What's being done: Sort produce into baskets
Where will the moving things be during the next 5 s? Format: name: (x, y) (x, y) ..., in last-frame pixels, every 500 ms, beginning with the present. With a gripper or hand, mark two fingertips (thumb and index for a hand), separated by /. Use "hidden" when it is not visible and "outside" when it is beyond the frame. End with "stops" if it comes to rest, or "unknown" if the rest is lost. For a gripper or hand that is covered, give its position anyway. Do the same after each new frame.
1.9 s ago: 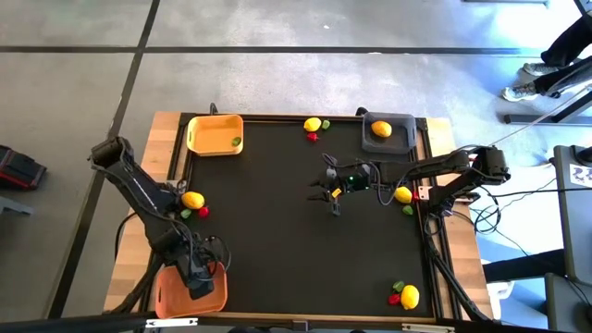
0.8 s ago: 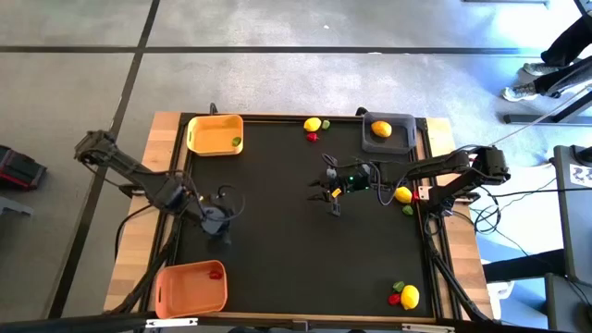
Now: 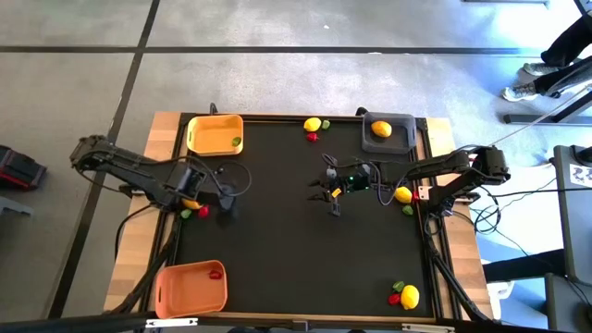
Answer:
right gripper: (307, 198)/(308, 184) (307, 198)/(308, 184) (310, 188)/(312, 174) (313, 179)/(317, 165) (317, 154)/(323, 140) (319, 135)/(326, 122) (315, 132)/(321, 119) (307, 130)/(314, 117) stops
hand on the right: outside outside outside outside outside outside outside (339, 313)/(352, 301) (328, 318)/(349, 296) stops

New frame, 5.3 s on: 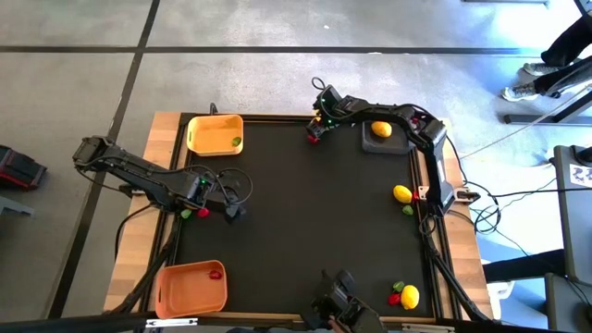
yellow lemon: (315, 122) (330, 116) (344, 110) (359, 104) (364, 115) (369, 126) (371, 131) stops
left gripper: (230, 212)/(236, 199) (230, 212)/(236, 199) (230, 212)/(236, 199) (230, 212)/(236, 199) (231, 212)/(237, 199) (232, 212)/(237, 199) (232, 203)/(236, 189) (232, 187)/(234, 173) (232, 172)/(232, 157) (226, 161)/(224, 147) (220, 150)/(216, 137)
right gripper: (310, 130)/(317, 117) (324, 123)/(332, 111) (339, 117)/(347, 105) (353, 111)/(362, 99) (358, 121)/(367, 109) (363, 132)/(372, 120) (365, 134)/(371, 121) (364, 130)/(367, 115) (363, 126)/(364, 109) (348, 133)/(353, 115) (333, 141)/(343, 121)
hand on the right: (330, 320)/(350, 298) (356, 322)/(374, 305) (383, 324)/(398, 311) (409, 326)/(422, 318) outside outside outside outside outside outside outside

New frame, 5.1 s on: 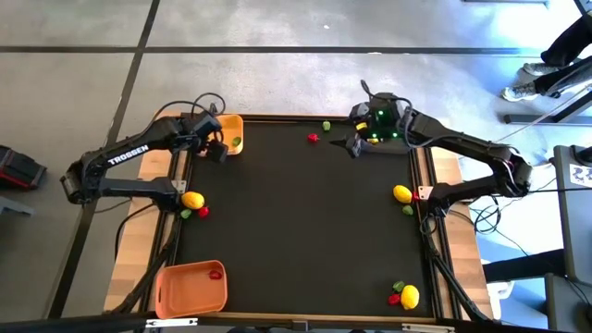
small green pepper: (327, 126) (327, 126) (327, 126) (327, 126) hidden hidden hidden hidden (300, 138) (283, 157) (277, 170)
left gripper: (219, 148)/(215, 135) (238, 152)/(234, 138) (255, 156)/(252, 142) (265, 164)/(265, 151) (268, 164)/(268, 151) (268, 164)/(268, 150) (268, 164)/(268, 150) (270, 167)/(270, 153) (269, 172)/(269, 155) (270, 175)/(269, 154) (274, 179)/(272, 161)
right gripper: (330, 142)/(340, 122) (326, 139)/(335, 123) (323, 135)/(331, 122) (324, 129)/(332, 117) (323, 129)/(330, 118) (322, 129)/(329, 120) (321, 129)/(328, 121) (316, 131)/(321, 123) (299, 142)/(302, 134) (282, 161)/(284, 153) (276, 175)/(277, 166)
hand on the right: outside outside outside outside (343, 325)/(364, 303) (342, 323)/(361, 301) (341, 322)/(358, 299) (336, 325)/(350, 309) (330, 330)/(340, 324) outside outside

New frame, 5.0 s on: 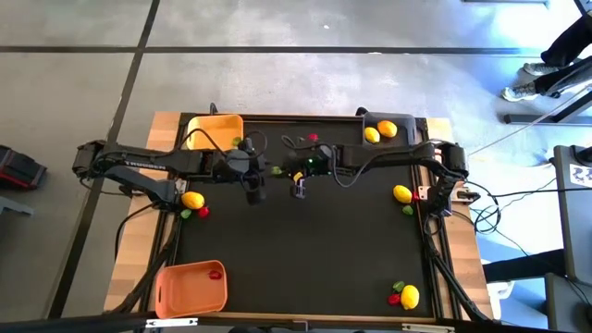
small green pepper: (277, 170) (277, 171) (277, 172) (276, 172) (269, 168) (256, 155) (243, 141) hidden hidden hidden hidden
left gripper: (274, 179)/(272, 161) (275, 176)/(274, 166) (276, 175)/(275, 168) (276, 175)/(275, 168) (271, 170)/(269, 164) (258, 157)/(256, 151) (246, 144)/(242, 138) (235, 139)/(231, 133) (224, 136)/(220, 130) (218, 140)/(214, 134) (219, 144)/(213, 133)
right gripper: (276, 175)/(277, 166) (276, 176)/(277, 167) (275, 177)/(277, 167) (277, 179)/(278, 165) (286, 182)/(287, 166) (301, 185)/(302, 170) (317, 188)/(318, 173) stops

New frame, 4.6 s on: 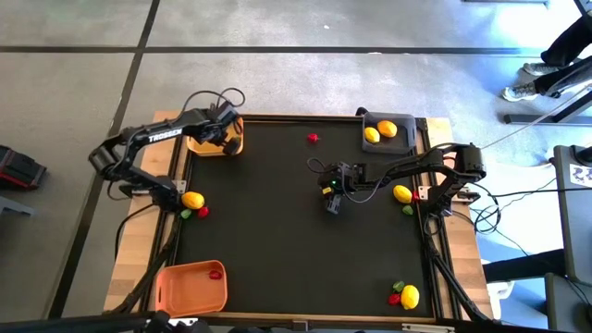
left gripper: (216, 142)/(213, 135) (219, 144)/(213, 132) (237, 148)/(233, 134) (254, 151)/(252, 136) (270, 156)/(270, 140) (275, 165)/(276, 150) (279, 168)/(280, 153) stops
right gripper: (317, 187)/(319, 172) (316, 187)/(318, 172) (316, 187)/(318, 172) (316, 187)/(318, 172) (316, 184)/(318, 170) (320, 171)/(324, 156) (321, 154)/(326, 140) (317, 150)/(321, 137) (313, 147)/(317, 134) stops

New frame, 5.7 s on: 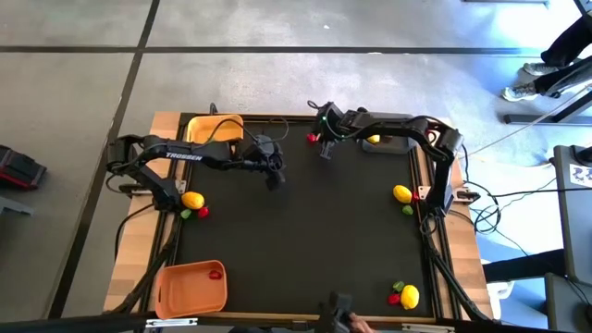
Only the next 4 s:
right gripper: (310, 144)/(314, 131) (311, 143)/(314, 133) (310, 143)/(312, 134) (307, 144)/(310, 134) (305, 144)/(308, 132) (305, 143)/(309, 132) (306, 143)/(309, 133) (307, 144)/(309, 135) (307, 151)/(307, 142)
hand on the right: (343, 327)/(351, 314) (342, 325)/(349, 309) (341, 325)/(345, 311) (338, 327)/(341, 315) (334, 326)/(340, 316) (335, 322)/(341, 313) (334, 324)/(340, 315) (334, 326)/(339, 317) outside

